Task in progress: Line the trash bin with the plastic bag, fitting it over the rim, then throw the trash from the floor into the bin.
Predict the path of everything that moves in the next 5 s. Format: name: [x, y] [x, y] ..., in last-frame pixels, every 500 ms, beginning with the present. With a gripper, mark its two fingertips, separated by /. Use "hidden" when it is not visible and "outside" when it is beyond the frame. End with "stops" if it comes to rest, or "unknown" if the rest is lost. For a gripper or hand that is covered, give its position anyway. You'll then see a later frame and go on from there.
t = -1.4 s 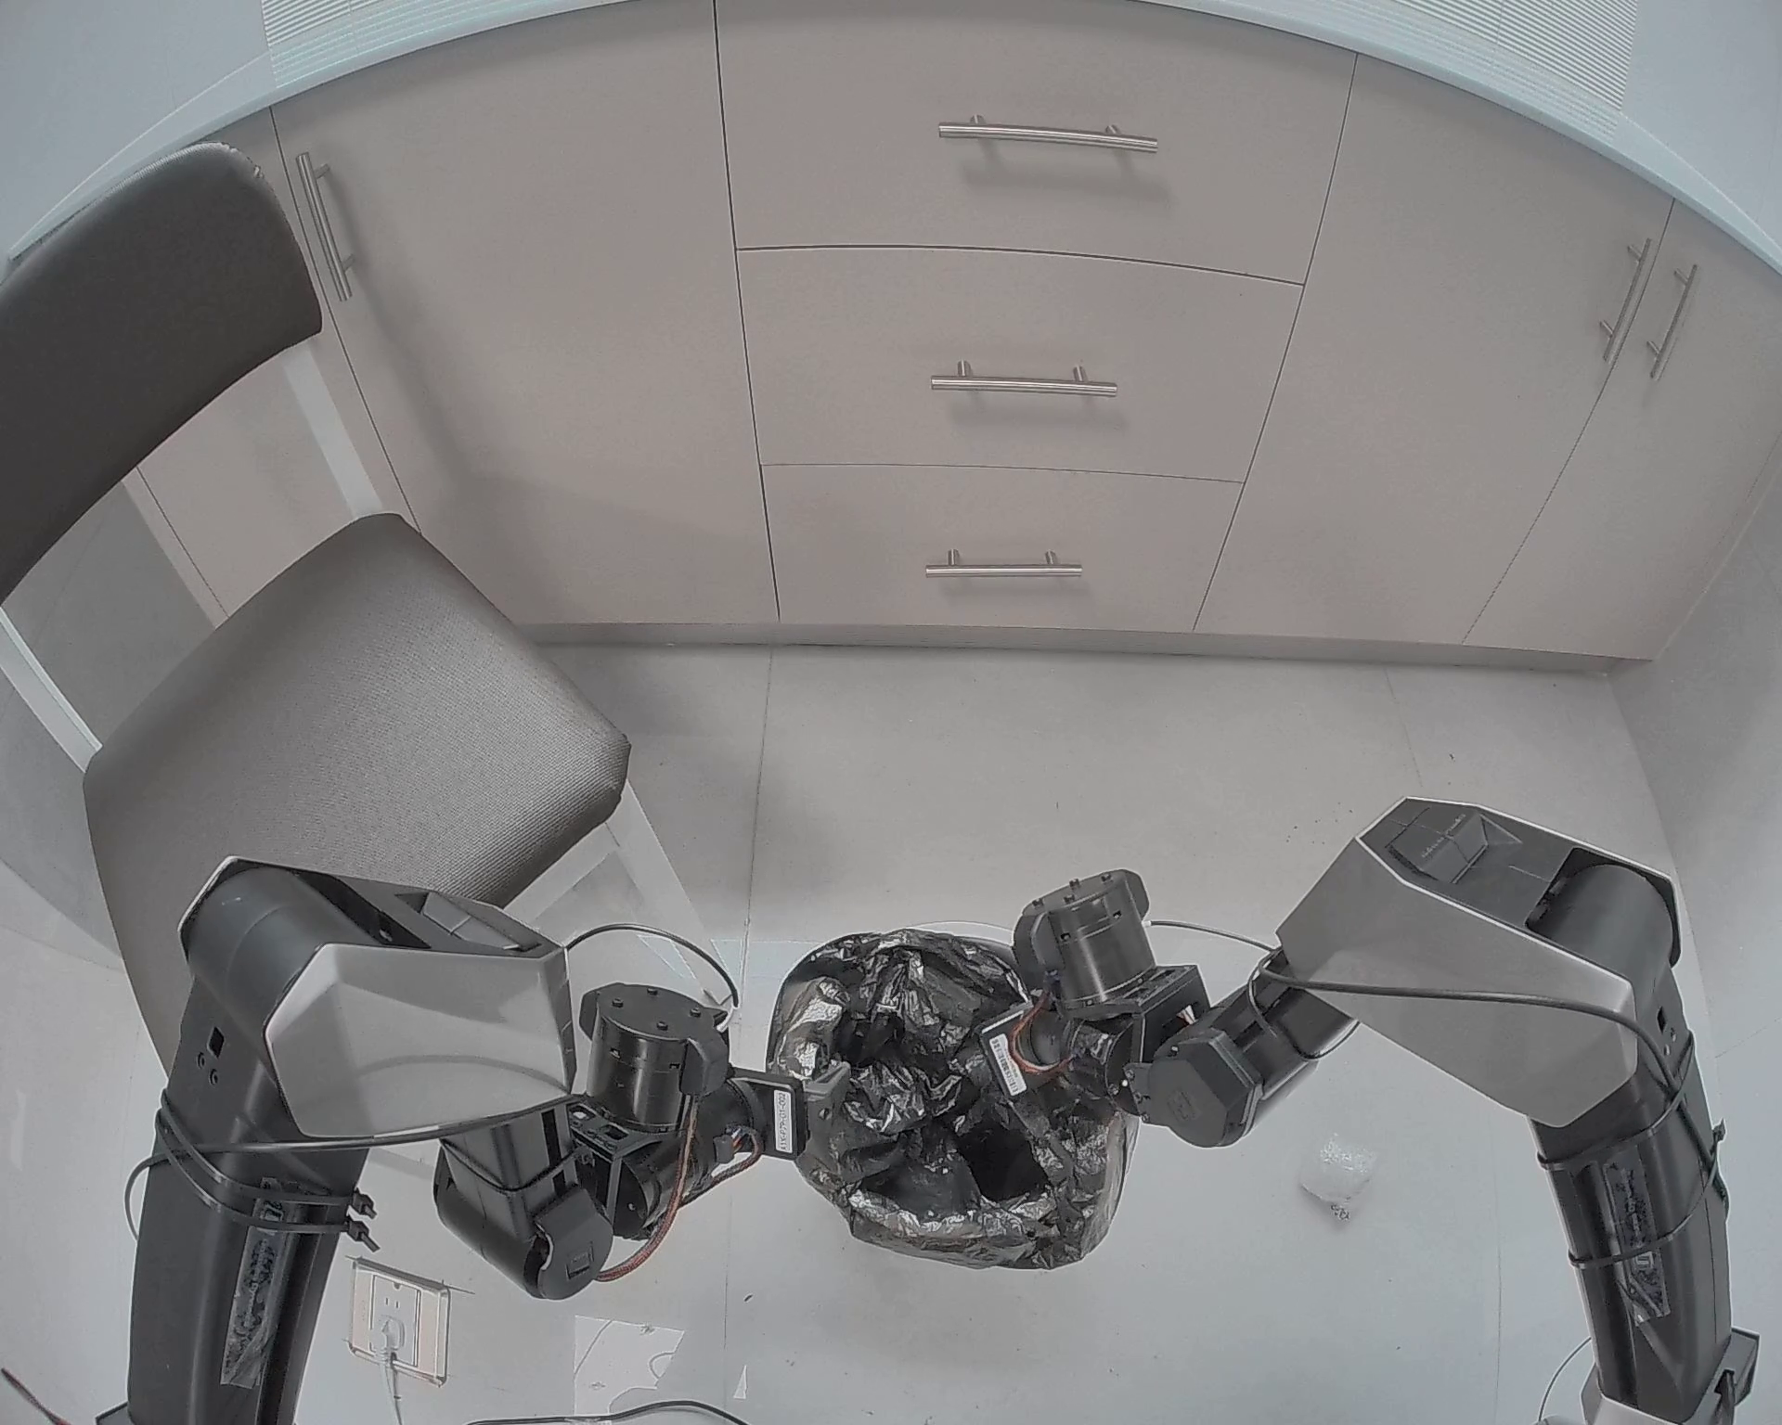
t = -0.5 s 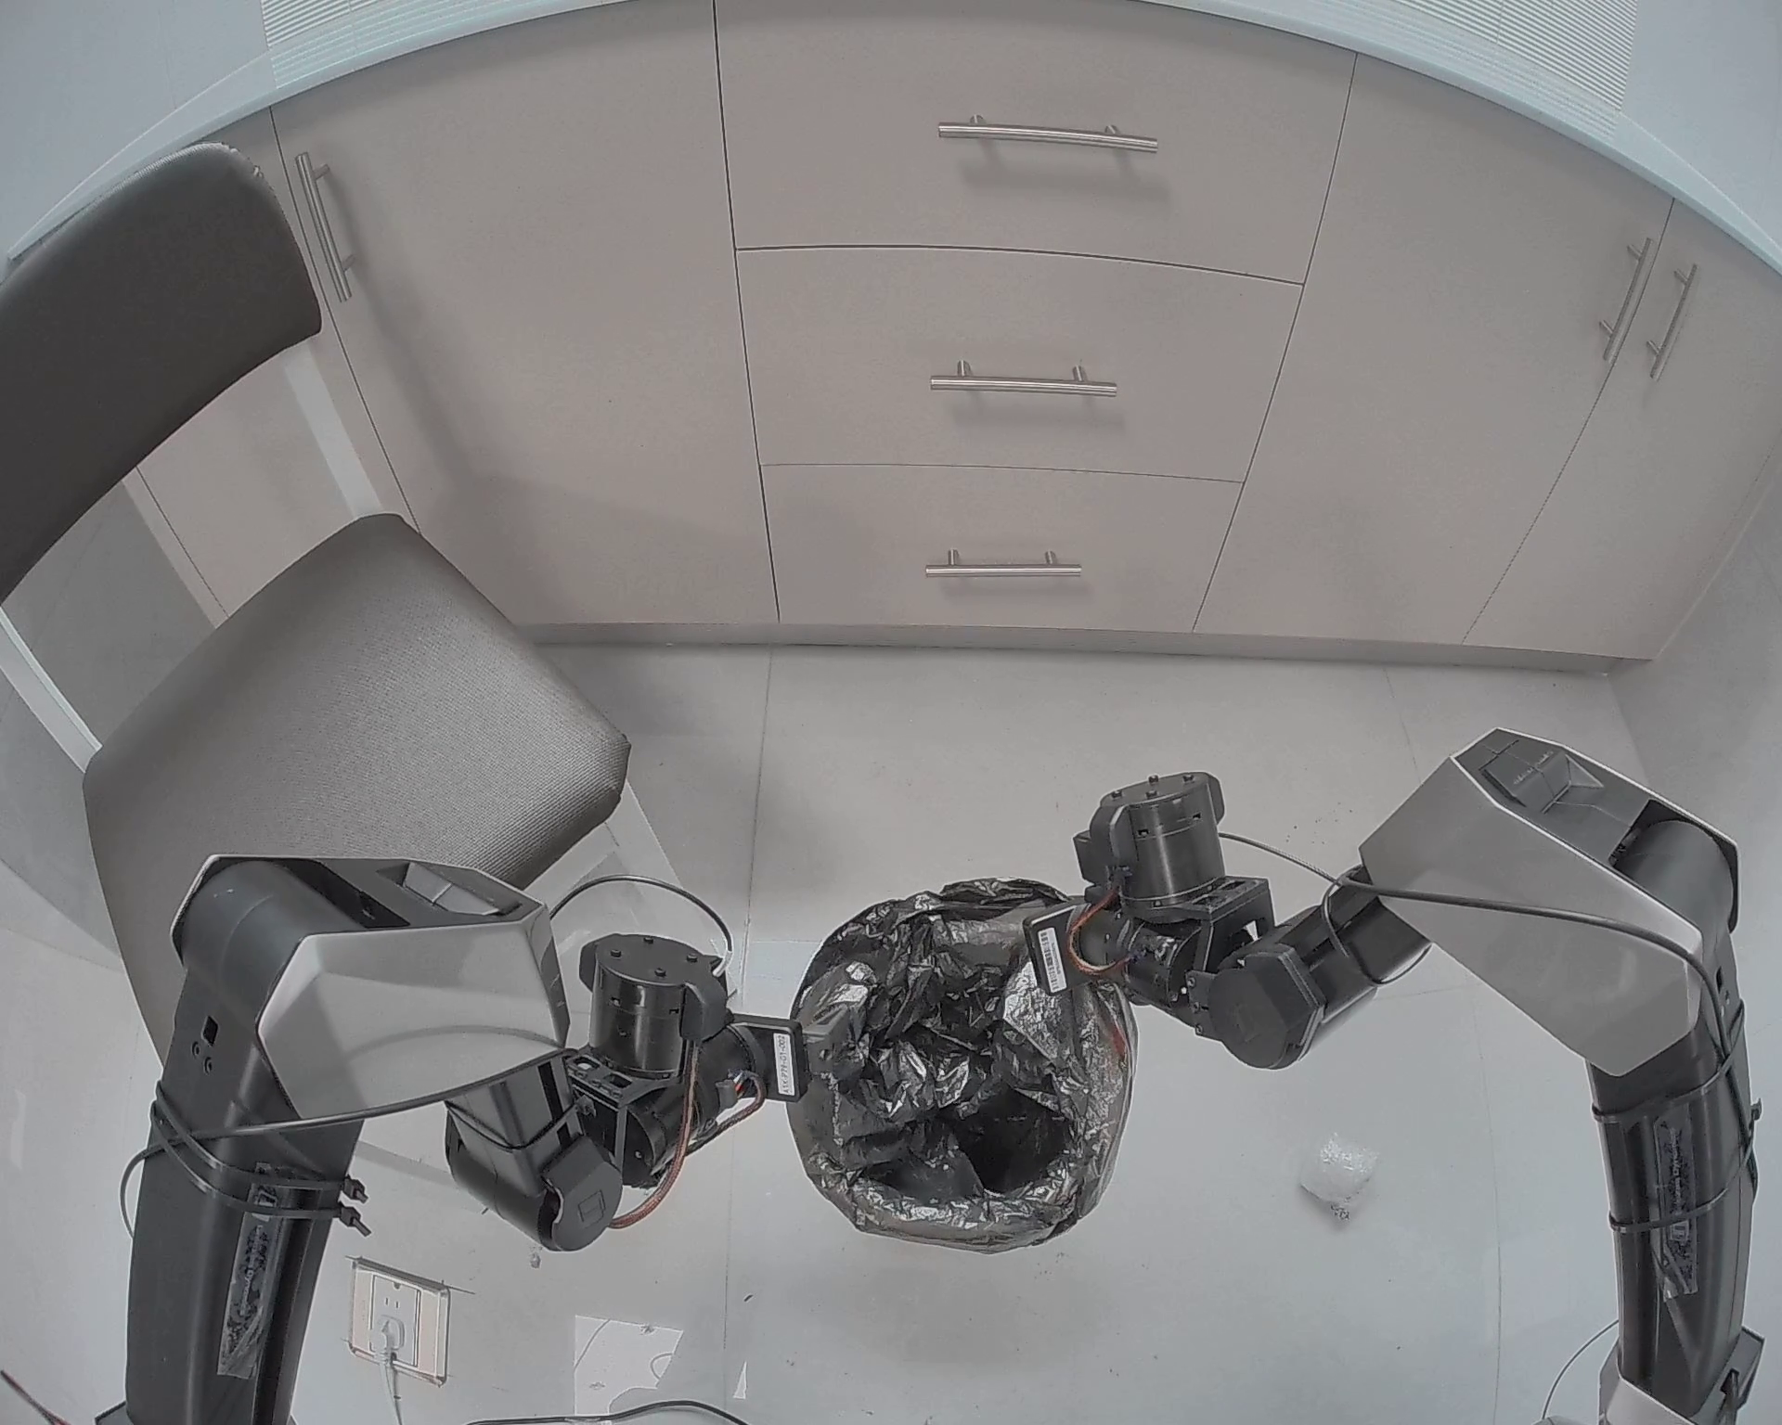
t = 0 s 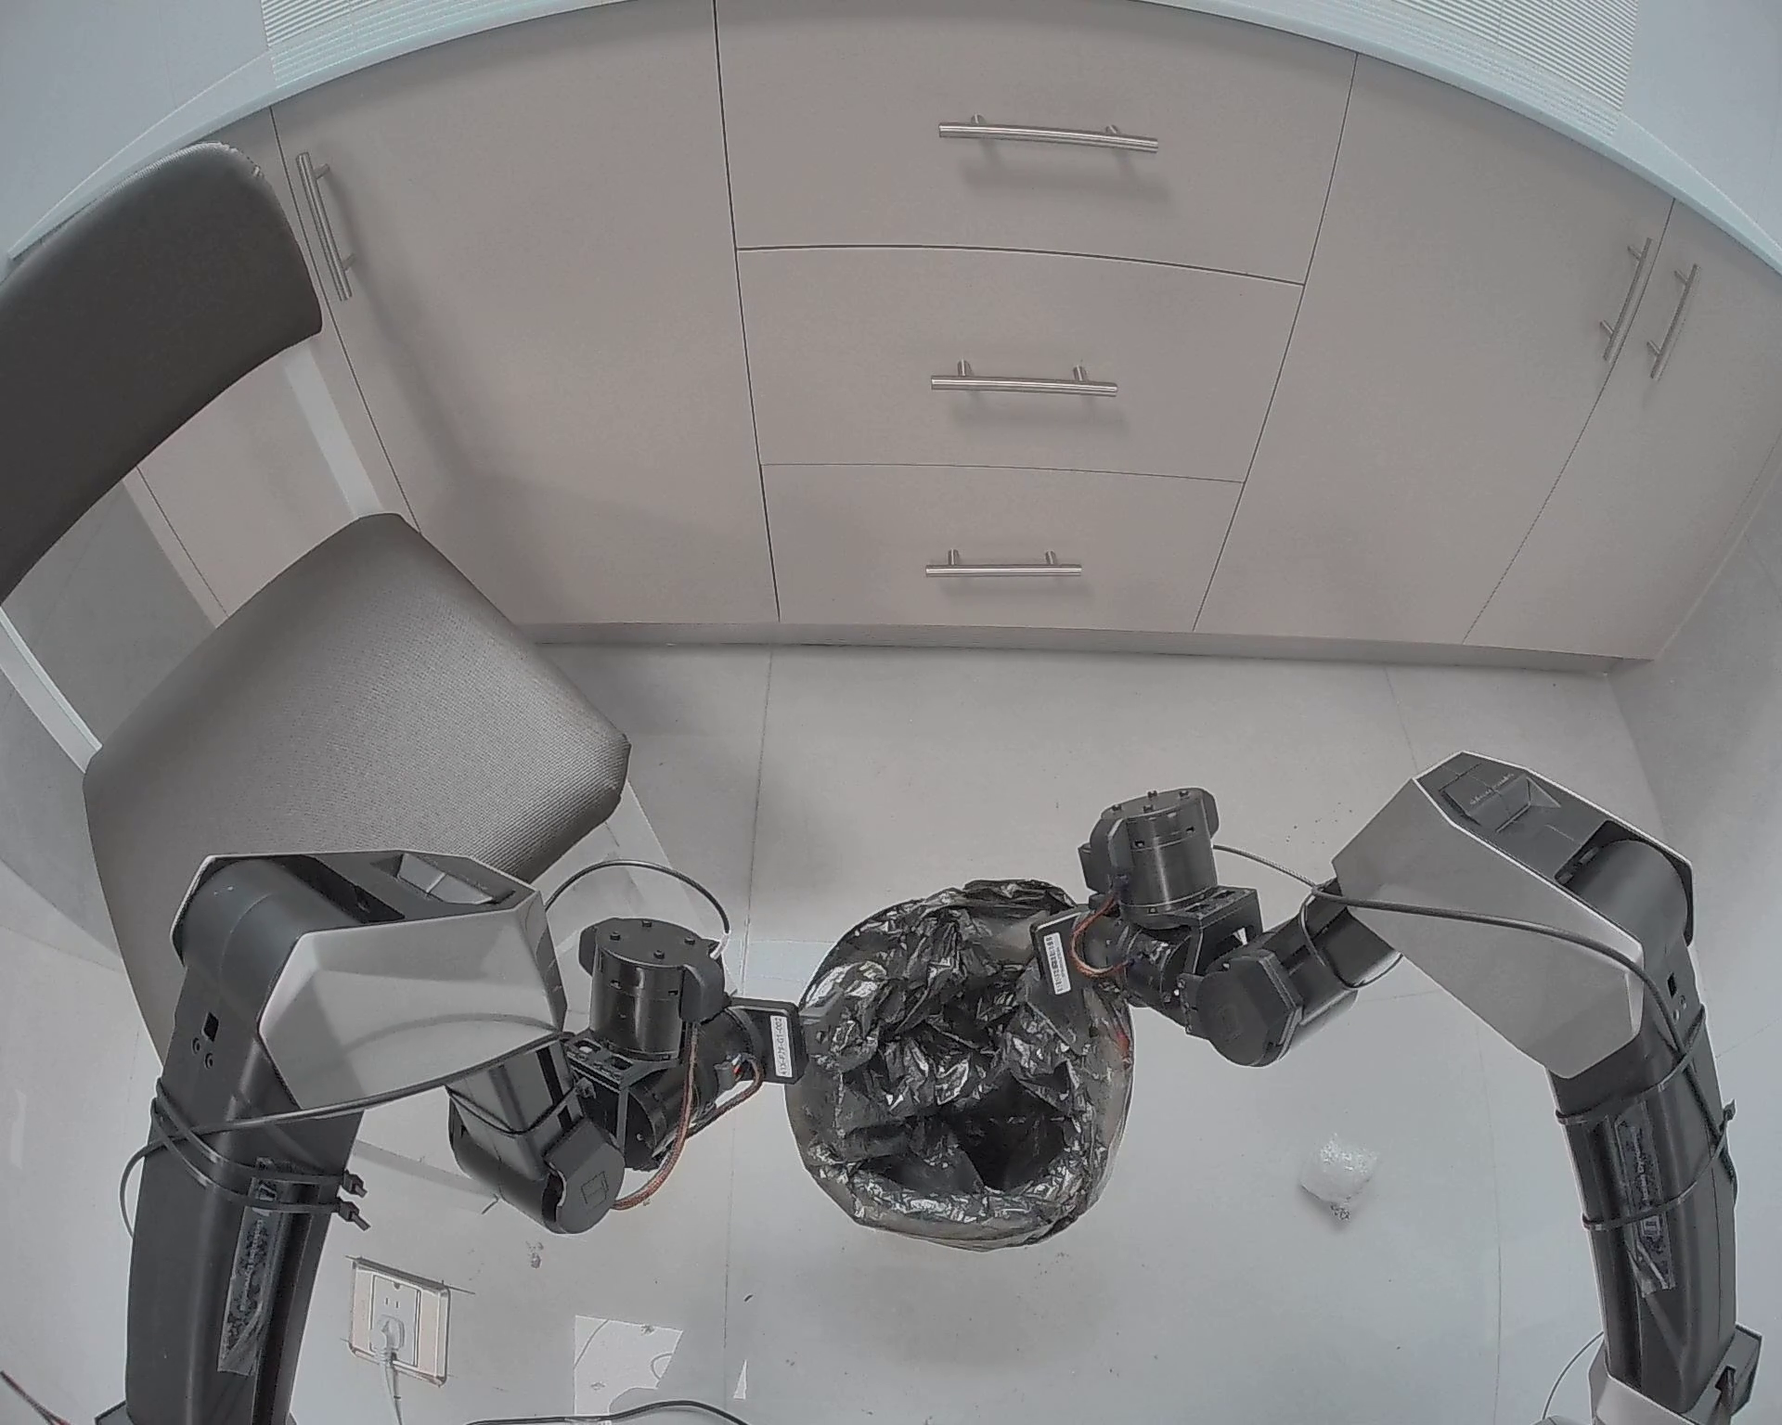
black plastic bag: [961, 1066] [950, 1069] [940, 1073] [934, 1079] [933, 1083] [933, 1081] [933, 1090] [931, 1100] stops
round trash bin: [961, 1091] [950, 1094] [940, 1098] [936, 1099] [936, 1099] [936, 1099] [934, 1106] [931, 1114] stops
robot's right gripper: [1073, 913]/[1079, 911] [1050, 929]/[1132, 902] [1049, 913]/[1161, 881] [976, 899]/[1099, 859] [907, 925]/[1029, 878] [907, 932]/[1024, 891] [947, 915]/[1060, 881] [984, 914]/[1094, 883] [1023, 909]/[1131, 881] [1037, 933]/[1151, 897] [1008, 1081]/[1122, 1022]

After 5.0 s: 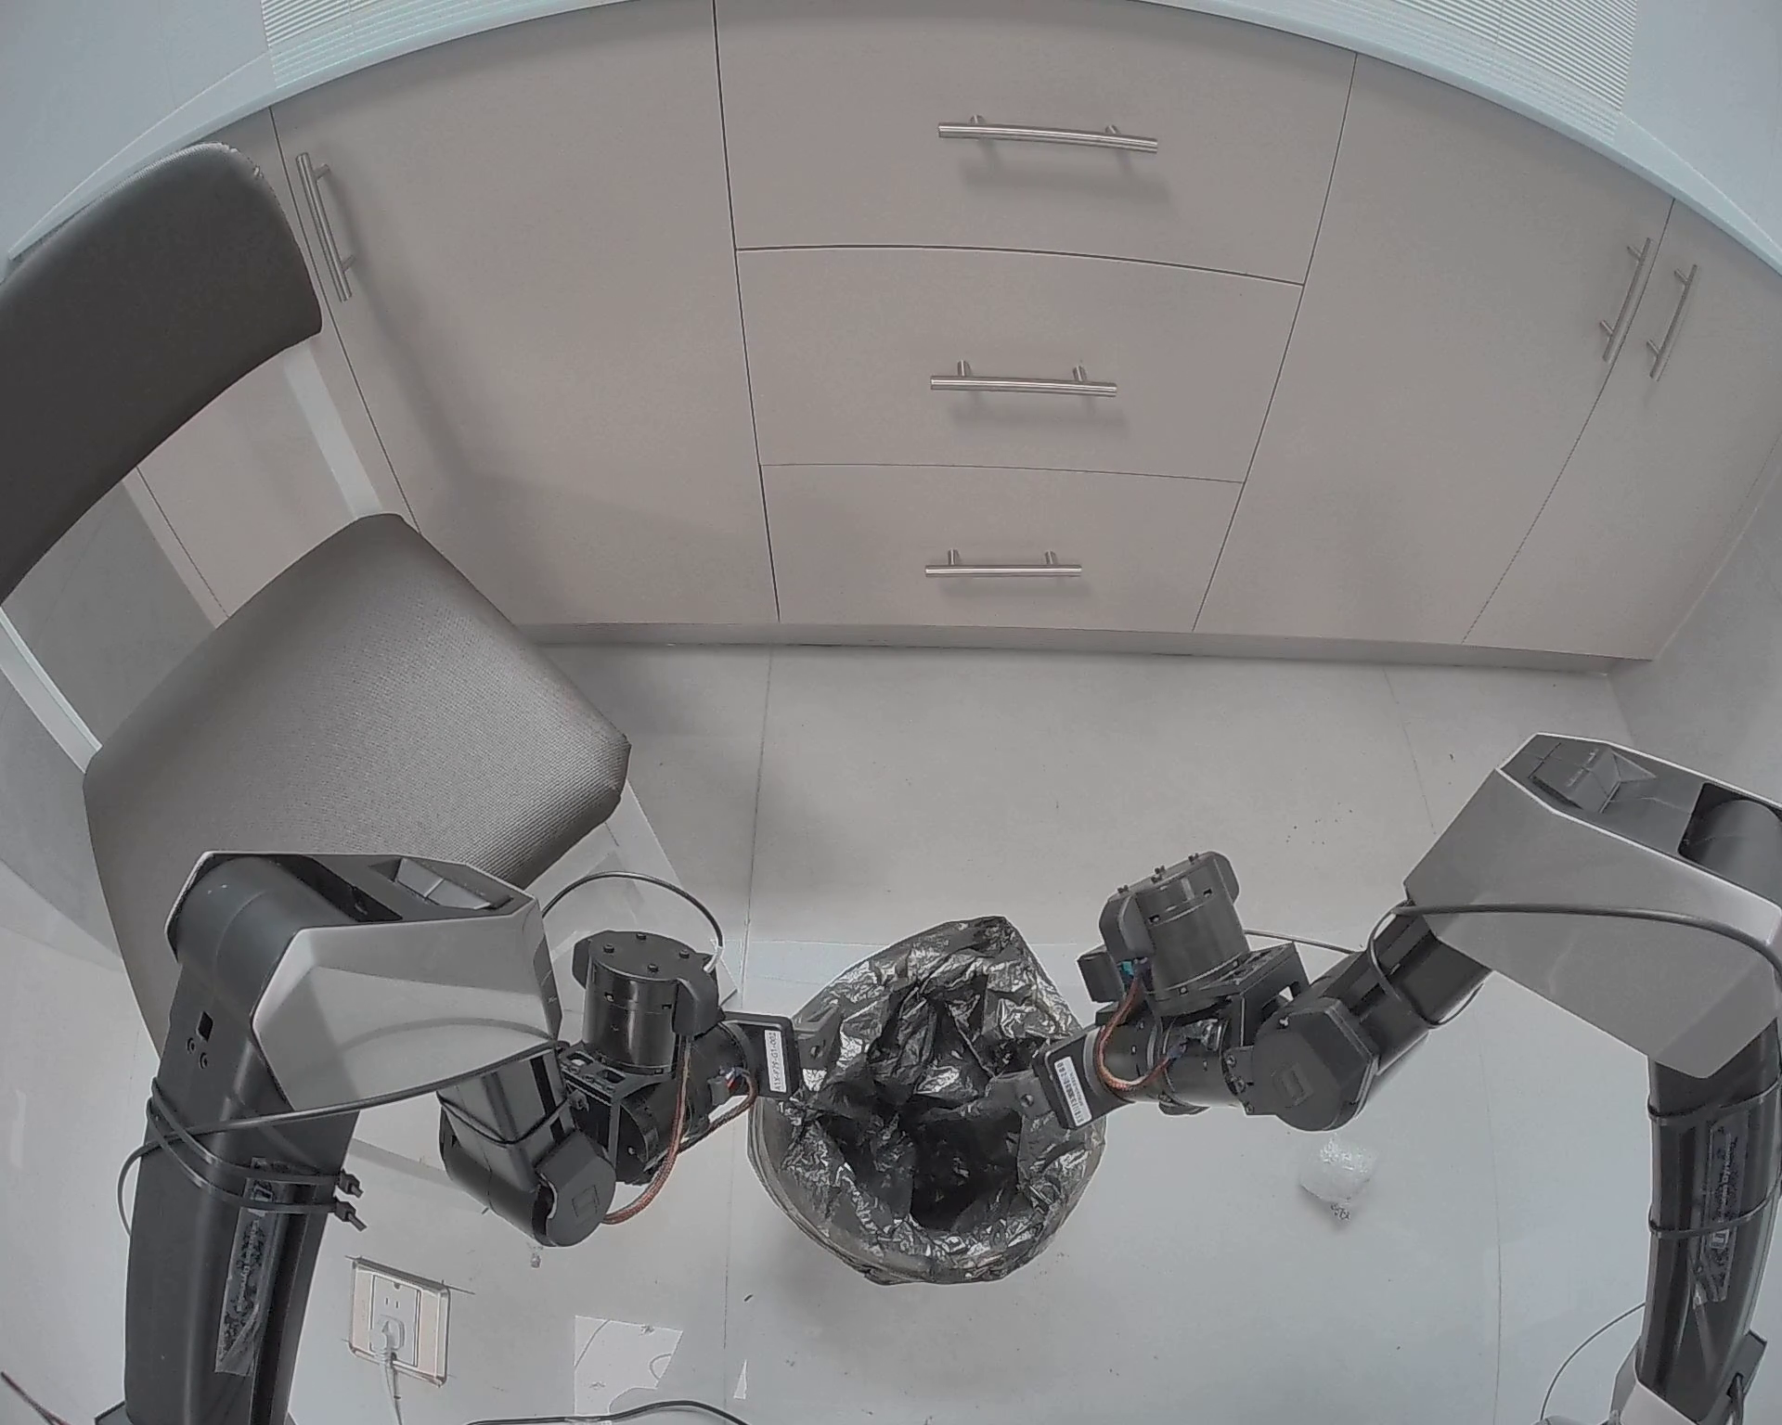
robot's left gripper: [708, 998]/[831, 1008] [709, 1002]/[832, 1012] [709, 1004]/[832, 1014] [711, 1005]/[834, 1016] [688, 915]/[825, 923] [460, 854]/[613, 867] [180, 1001]/[303, 993] [114, 1197]/[212, 1199] [66, 1232]/[149, 1238] stops
robot's right gripper: [1008, 1081]/[1122, 1022] [1054, 1113]/[1163, 1060] [1081, 1119]/[1189, 1068] [1090, 1109]/[1198, 1061] [1064, 1095]/[1181, 1038] [1089, 905]/[1216, 884] [1137, 732]/[1247, 746] [1160, 832]/[1258, 848] [1224, 1056]/[1315, 1056] [1259, 1089]/[1345, 1060] [1293, 1150]/[1375, 1109]

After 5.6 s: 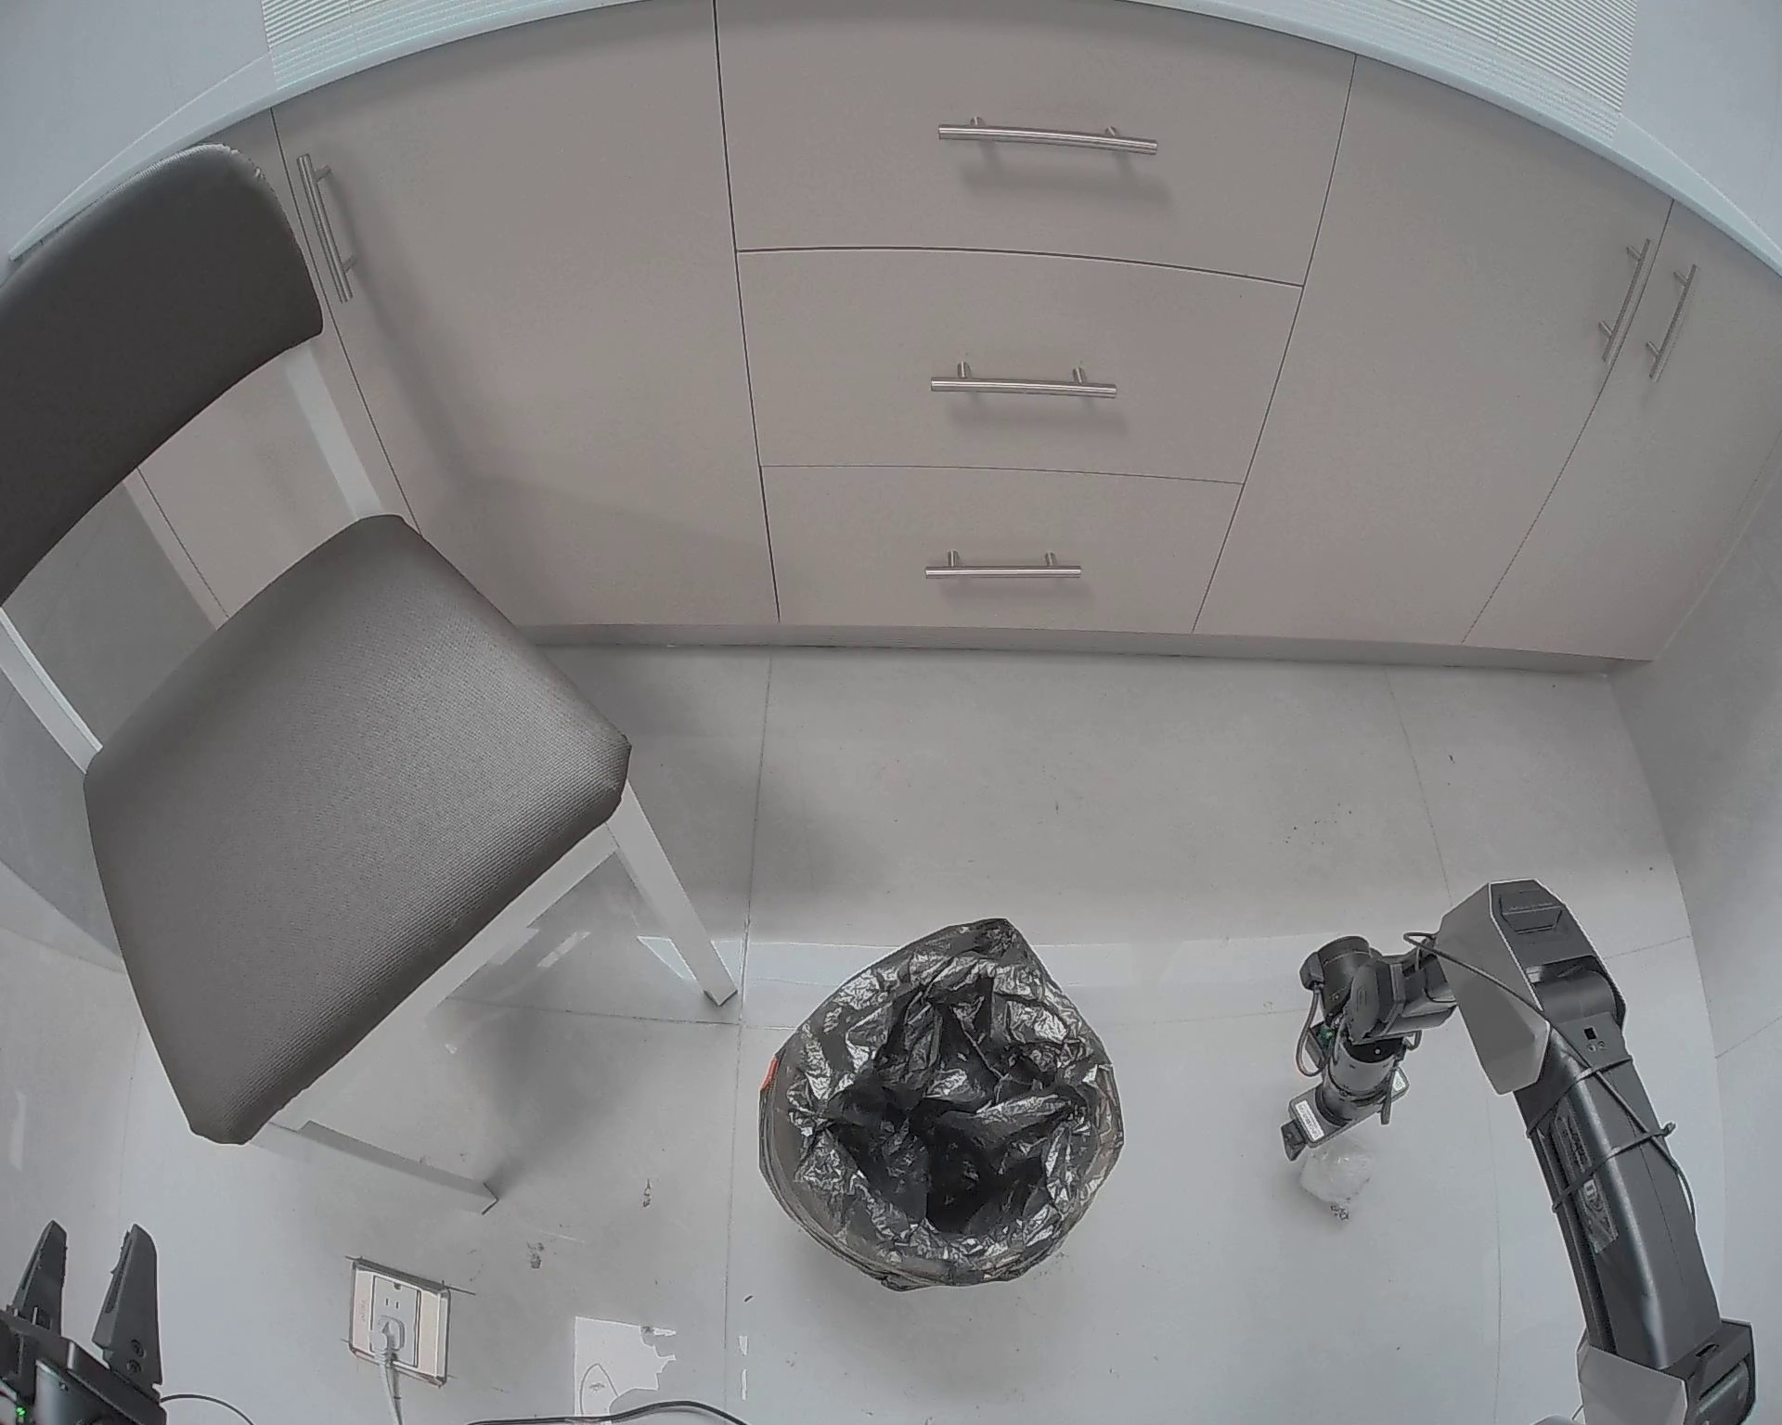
black plastic bag: [941, 1105] [941, 1105] [941, 1101] [940, 1070] [938, 1044] stops
round trash bin: [941, 1119] [941, 1119] [941, 1115] [940, 1084] [938, 1058] stops
crumpled white plastic wrap: [1336, 1174] [1336, 1174] [1336, 1171] [1334, 1146] [1331, 1124] [1333, 1126] [1340, 1131] [1329, 1136] [1326, 1178] [1317, 1160] [1296, 1110]
robot's right gripper: [1304, 1154]/[1382, 1107] [1302, 1156]/[1378, 1105] [1303, 1155]/[1379, 1104] [1304, 1154]/[1379, 1103] [1295, 1119]/[1372, 1072] [1299, 1130]/[1374, 1080] [1333, 1108]/[1343, 1102] [1327, 1106]/[1338, 1101] [1329, 1152]/[1341, 1149] [1325, 1123]/[1338, 1124] [1320, 1080]/[1332, 1086]

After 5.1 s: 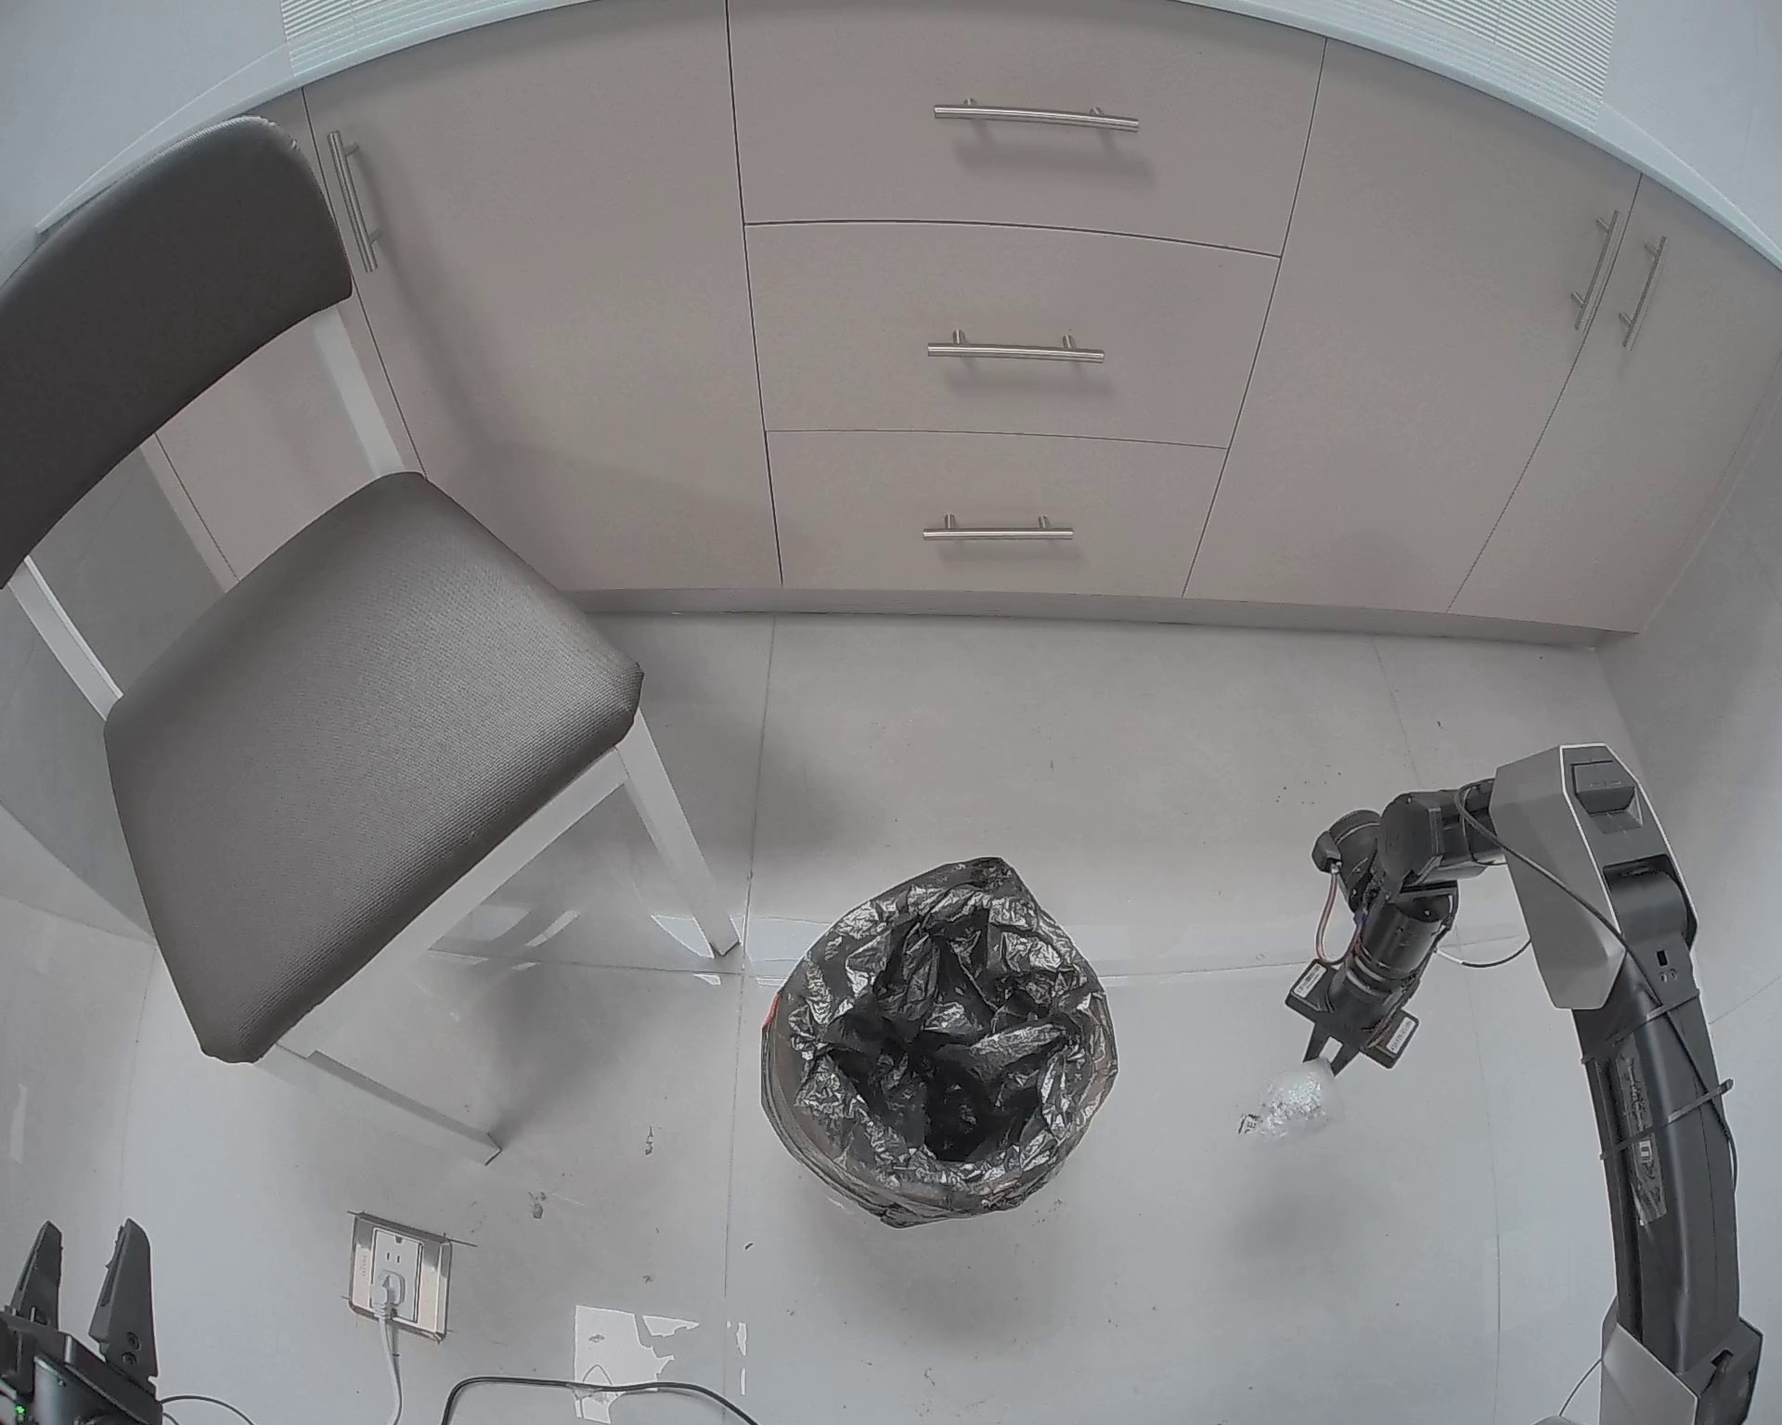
crumpled white plastic wrap: [1292, 1099] [1237, 1055] [1183, 1010] [1125, 980] [1058, 1008] [991, 1035] [987, 1041] [975, 1044] [944, 1091] stops
robot's right gripper: [1315, 1071]/[1326, 1078] [1283, 1020]/[1292, 1032] [1217, 953]/[1228, 966] [1151, 943]/[1164, 957] [1060, 963]/[1075, 975] [1006, 981]/[1022, 991] [1000, 987]/[1017, 996] [984, 966]/[1031, 992] [944, 940]/[1071, 1007] [922, 961]/[1060, 1006] [926, 911]/[1068, 962]

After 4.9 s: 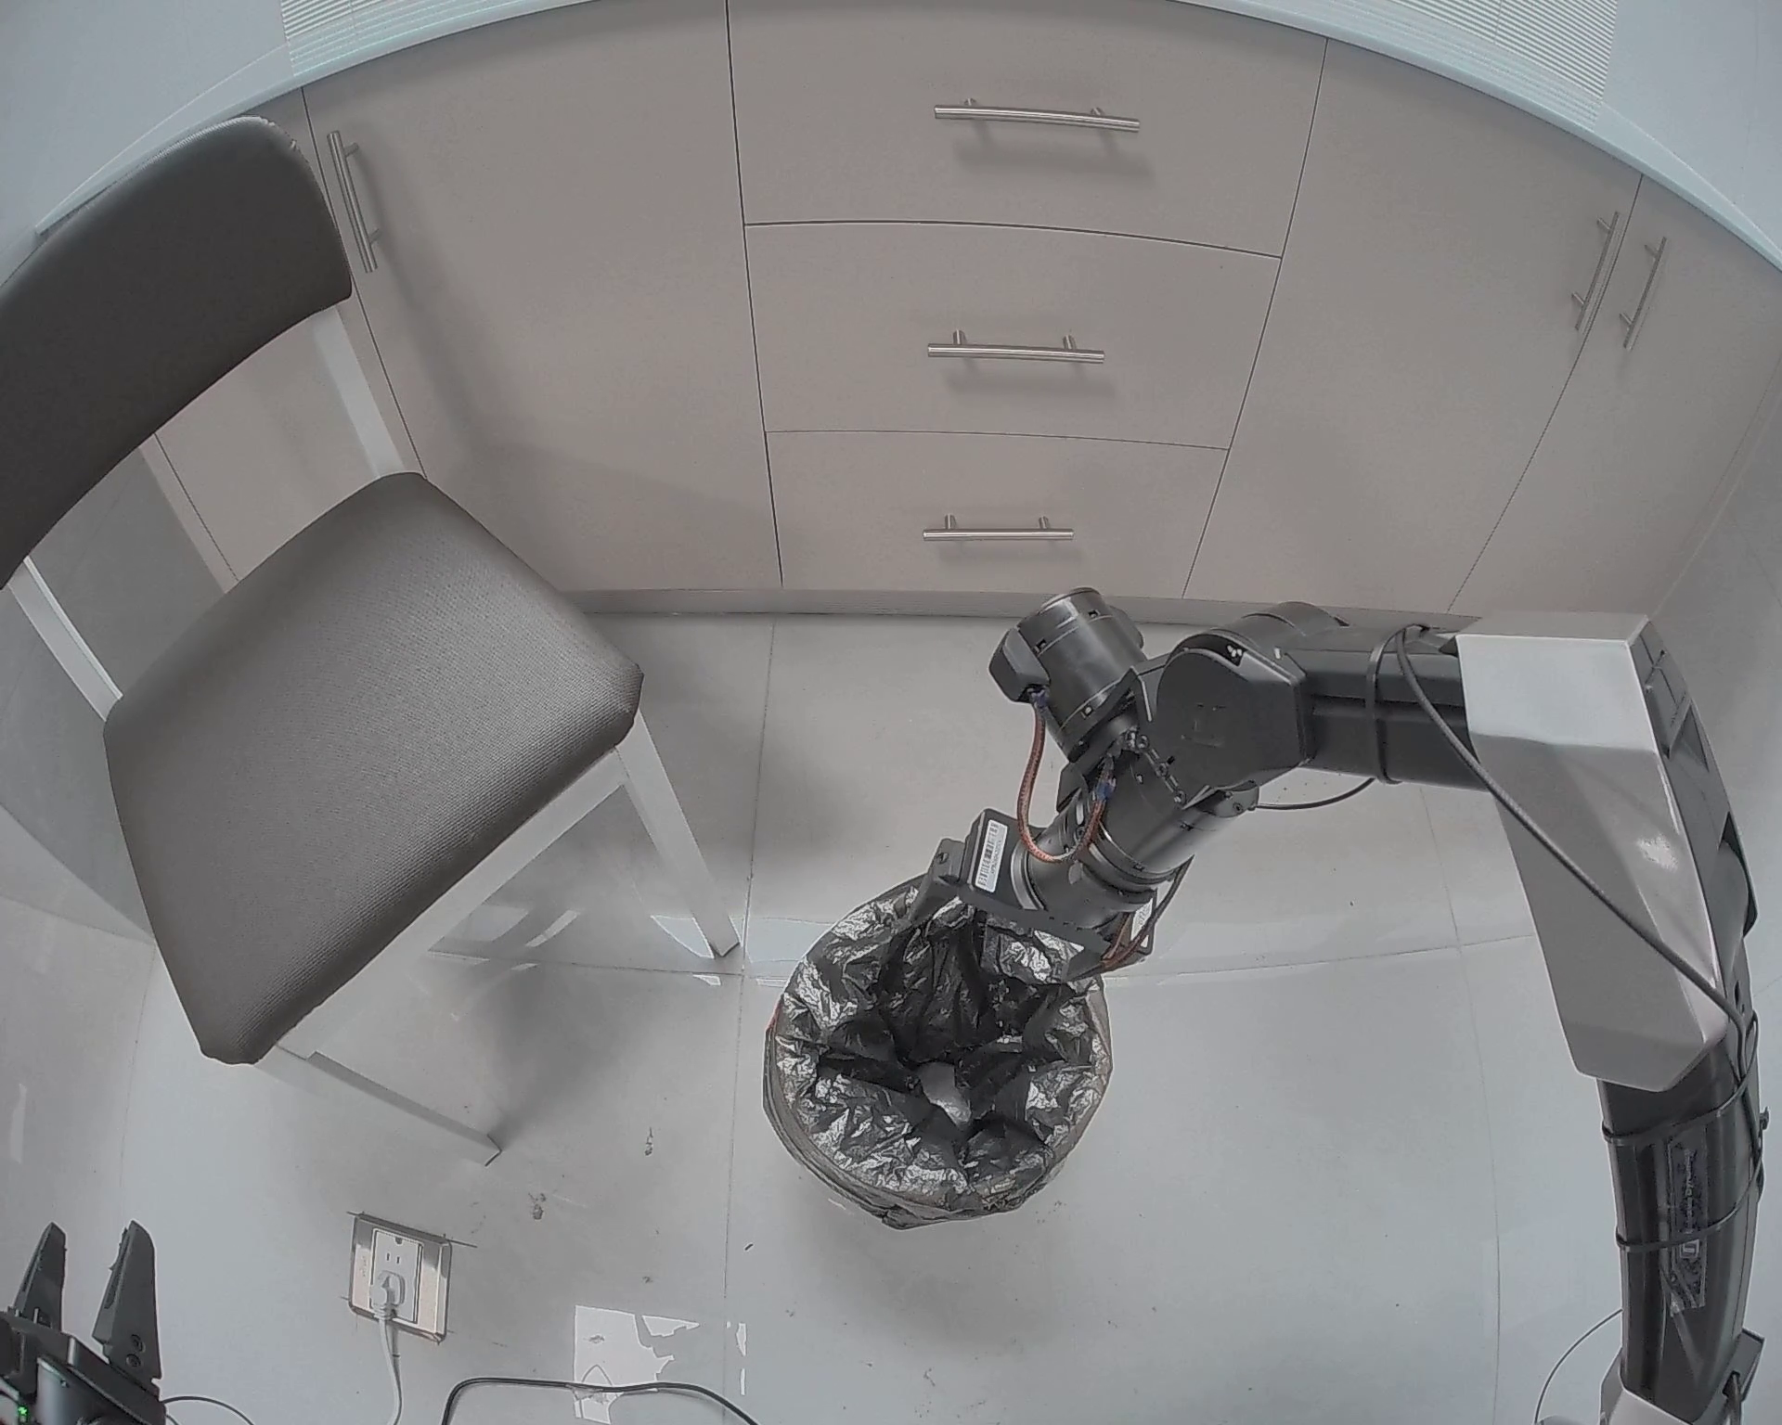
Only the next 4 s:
robot's left gripper: [58, 1233]/[137, 1231] [40, 1194]/[148, 1221] [79, 1197]/[207, 1264] stops
robot's right gripper: [926, 921]/[1067, 970] [962, 893]/[1108, 946] [1053, 819]/[1213, 872] [1547, 665]/[1666, 678] outside outside outside outside unknown

